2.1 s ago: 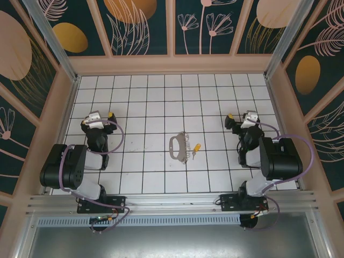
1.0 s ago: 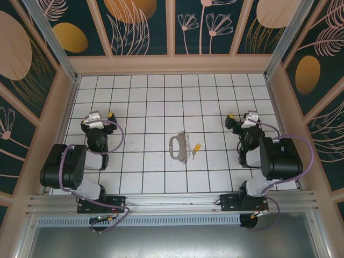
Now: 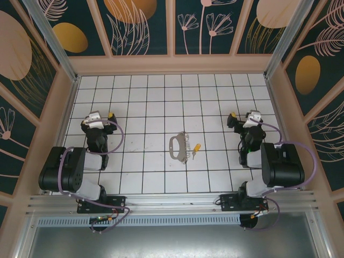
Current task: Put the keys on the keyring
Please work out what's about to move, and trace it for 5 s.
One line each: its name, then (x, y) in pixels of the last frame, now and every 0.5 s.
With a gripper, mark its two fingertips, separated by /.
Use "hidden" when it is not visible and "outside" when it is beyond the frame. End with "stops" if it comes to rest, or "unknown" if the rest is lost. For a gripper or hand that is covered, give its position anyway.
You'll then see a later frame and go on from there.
robot's left gripper: (90, 118)/(109, 114) (94, 97)/(113, 93) (151, 112)/(167, 117) (166, 125)/(175, 131) (174, 129)/(178, 132) (177, 129)/(180, 132) (177, 132)/(180, 134) (179, 132)/(181, 135) stops
robot's right gripper: (234, 113)/(253, 115) (235, 101)/(255, 105) (211, 119)/(227, 120) (204, 136)/(217, 136) (203, 132)/(215, 132) stops

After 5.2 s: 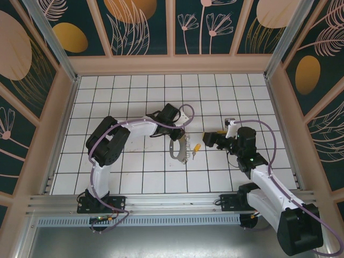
metal plate with keyrings: (180, 148) (180, 148) (179, 149) (177, 142) (174, 136) (174, 130) (177, 135) (180, 145) (178, 144) stops
robot's left gripper: (181, 133)/(182, 134) (183, 134)/(183, 134) (180, 132)/(180, 132) (176, 123)/(176, 123) (175, 124)/(175, 124) (175, 127)/(175, 127) (177, 127)/(177, 127) (178, 128)/(178, 128) (177, 129)/(177, 129) (176, 127)/(177, 130) (176, 131)/(176, 132)
robot's right gripper: (204, 133)/(217, 132) (204, 133)/(217, 132) (205, 133)/(218, 131) (199, 129)/(208, 121) (185, 122)/(190, 114) (185, 120)/(190, 113) (182, 129)/(186, 119) (178, 131)/(181, 123) (179, 130)/(179, 130) (181, 132)/(181, 132) (178, 134)/(178, 134)

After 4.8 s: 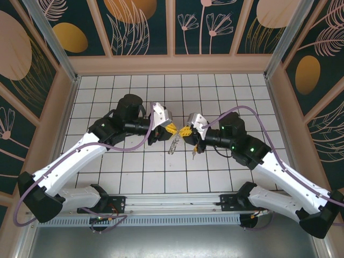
metal plate with keyrings: (175, 142) (177, 145) (177, 146) (167, 146) (162, 145) (159, 142) (162, 144) (164, 145) (164, 144) (163, 143) (165, 146)
key with yellow tag: (196, 150) (196, 150) (196, 150) (196, 150) (196, 150) (196, 150) (196, 150) (196, 150) (190, 148) (182, 145) (173, 144)
robot's left gripper: (176, 129)/(176, 132) (176, 132)/(176, 132) (176, 133)/(176, 133) (165, 136)/(165, 136) (160, 136)/(160, 136) (158, 134)/(158, 134) (158, 134)/(158, 134) (158, 134)/(158, 134) (158, 134)/(158, 134) (158, 131)/(158, 131) (161, 134)/(161, 134)
robot's right gripper: (180, 133)/(180, 133) (179, 133)/(179, 133) (184, 137)/(190, 127) (199, 134)/(207, 132) (192, 150)/(199, 149) (192, 150)/(198, 150) (193, 150)/(196, 150) (195, 152)/(196, 151) (196, 148)/(196, 148) (182, 144)/(182, 144) (174, 144)/(174, 144)

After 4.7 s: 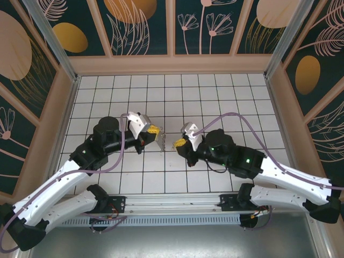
metal plate with keyrings: (161, 140) (168, 150) (167, 151) (166, 150) (165, 146) (165, 145) (166, 146) (167, 148) stops
key with yellow tag: (175, 146) (172, 144) (170, 142) (168, 141) (164, 141) (164, 141) (165, 141) (166, 140) (166, 141) (165, 143) (165, 145)
robot's left gripper: (159, 130)/(159, 130) (162, 136)/(162, 136) (163, 138)/(163, 138) (163, 138)/(163, 138) (163, 138)/(163, 138) (163, 138)/(163, 138) (162, 137)/(162, 137) (161, 136)/(161, 136) (160, 137)/(160, 137) (162, 140)/(162, 140) (163, 142)/(163, 142)
robot's right gripper: (175, 145)/(175, 145) (172, 142)/(172, 142) (171, 139)/(171, 139) (167, 139)/(167, 139) (167, 135)/(167, 135) (166, 137)/(166, 137) (167, 135)/(167, 135) (168, 134)/(168, 134) (170, 136)/(176, 128) (166, 145)/(171, 134) (164, 146)/(168, 138)

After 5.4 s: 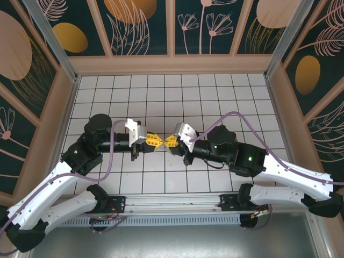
metal plate with keyrings: (170, 148) (171, 147) hidden hidden hidden hidden (169, 153) (177, 144) (179, 146) (175, 150) (172, 154)
key with yellow tag: (167, 145) (167, 143) (168, 142) (169, 142) (169, 142) (170, 142) (173, 145) (174, 144) (174, 144) stops
robot's left gripper: (163, 142)/(163, 142) (164, 135)/(165, 138) (162, 136)/(163, 142) (164, 139)/(165, 146) (166, 141)/(166, 142) (167, 141)/(167, 141) (172, 138)/(172, 138) (173, 138)/(173, 138) (173, 139)/(173, 139) (172, 143)/(172, 143) (171, 143)/(171, 143)
robot's right gripper: (166, 142)/(166, 142) (168, 141)/(168, 141) (168, 142)/(168, 142) (169, 140)/(169, 140) (170, 140)/(170, 140) (170, 140)/(170, 140) (178, 141)/(181, 135) (178, 141)/(181, 135) (177, 142)/(182, 134) (176, 143)/(179, 139) (176, 145)/(177, 143)

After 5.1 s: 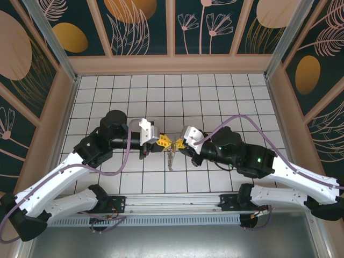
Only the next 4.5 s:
robot's right gripper: (177, 144)/(177, 144) (175, 144)/(175, 144) (179, 148)/(183, 139) (172, 145)/(175, 138) (173, 142)/(173, 142) (173, 142)/(173, 141) (175, 141)/(176, 138) stops

